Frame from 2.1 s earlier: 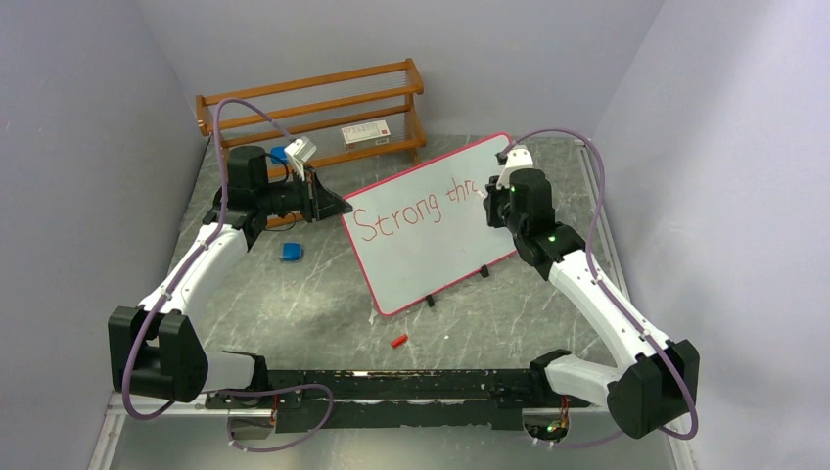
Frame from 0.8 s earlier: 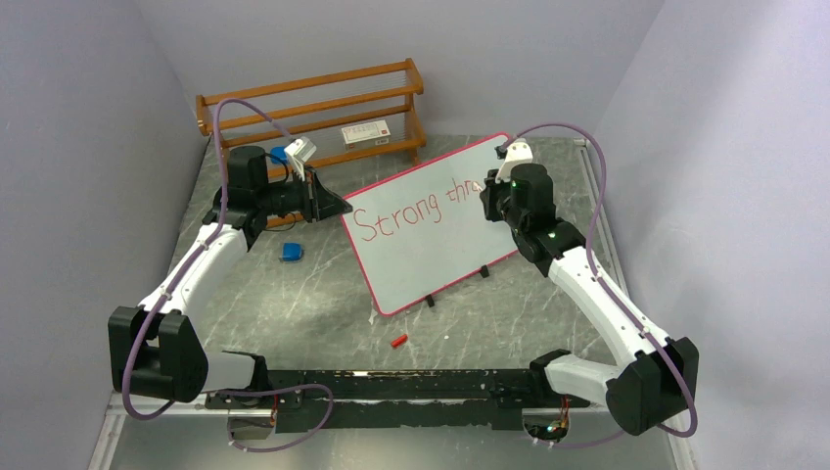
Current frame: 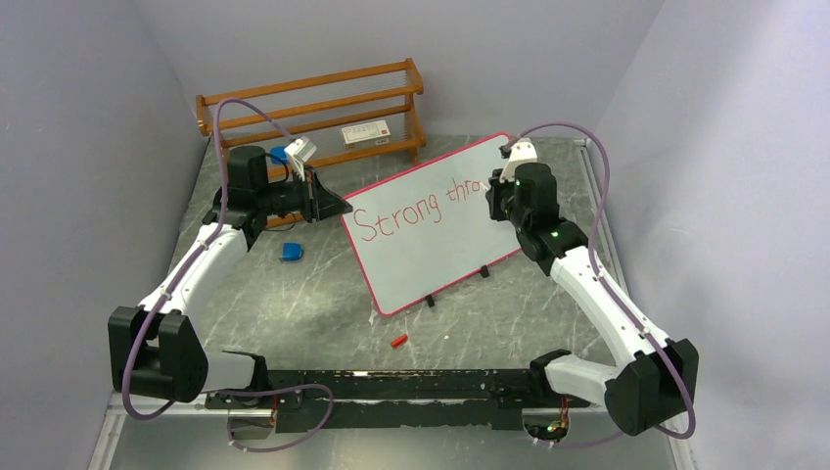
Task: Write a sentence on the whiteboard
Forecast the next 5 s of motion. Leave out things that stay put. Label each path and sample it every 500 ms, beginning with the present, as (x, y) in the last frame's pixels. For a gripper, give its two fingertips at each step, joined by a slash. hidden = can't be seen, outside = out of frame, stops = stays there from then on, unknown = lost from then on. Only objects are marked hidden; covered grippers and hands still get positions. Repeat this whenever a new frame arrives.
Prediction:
robot's right gripper: (489, 193)/(492, 193) (489, 188)/(492, 187) (490, 193)/(493, 193) (494, 196)/(497, 195) (495, 192)/(498, 191) (494, 183)/(497, 183) (495, 188)/(498, 188) (497, 193)/(500, 193) (502, 192)/(505, 192) stops

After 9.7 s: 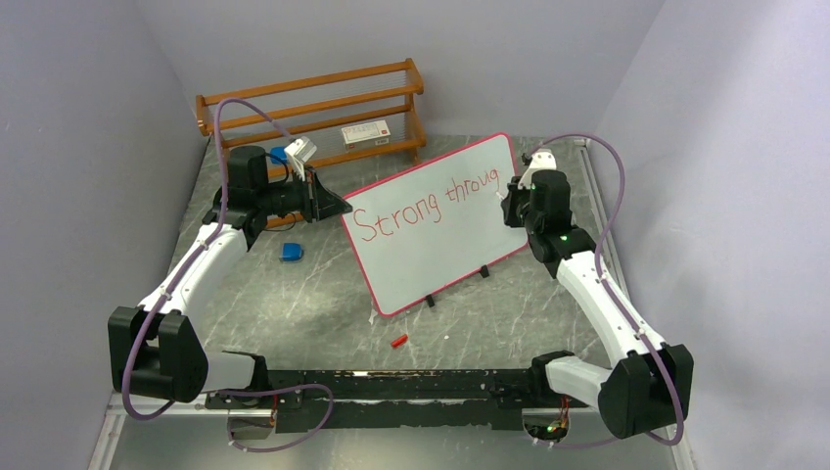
white marker pen: (508, 201) (508, 191) (508, 179) (507, 172) (508, 181) (510, 188) (510, 182) (512, 178) (515, 181) (519, 187) (495, 207)
robot's right gripper: (504, 202)/(507, 202) (505, 194)/(508, 194) (508, 171)/(511, 171) (505, 169)/(508, 169) (506, 182)/(509, 182) (508, 190)/(511, 189) (507, 181)/(510, 181) (511, 178)/(513, 178) (513, 185)/(515, 185) (516, 188)/(519, 188) (507, 201)/(510, 201)

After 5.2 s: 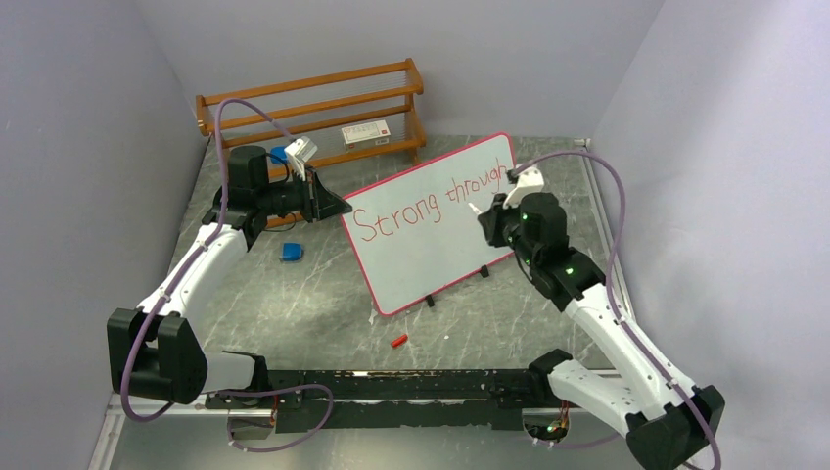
white marker pen: (482, 217) (453, 245) (426, 274) (415, 271) (408, 267) (403, 266) (405, 266) (406, 266) stops
robot's right gripper: (482, 215)/(485, 215) (452, 243)/(455, 243) (428, 273)/(431, 272) (420, 272)/(423, 270) (413, 268)/(416, 267) (412, 267)/(414, 266) (415, 269)/(417, 268) (412, 270)/(415, 269) (413, 270)/(416, 269) (413, 272)/(416, 271) (416, 277)/(419, 276)

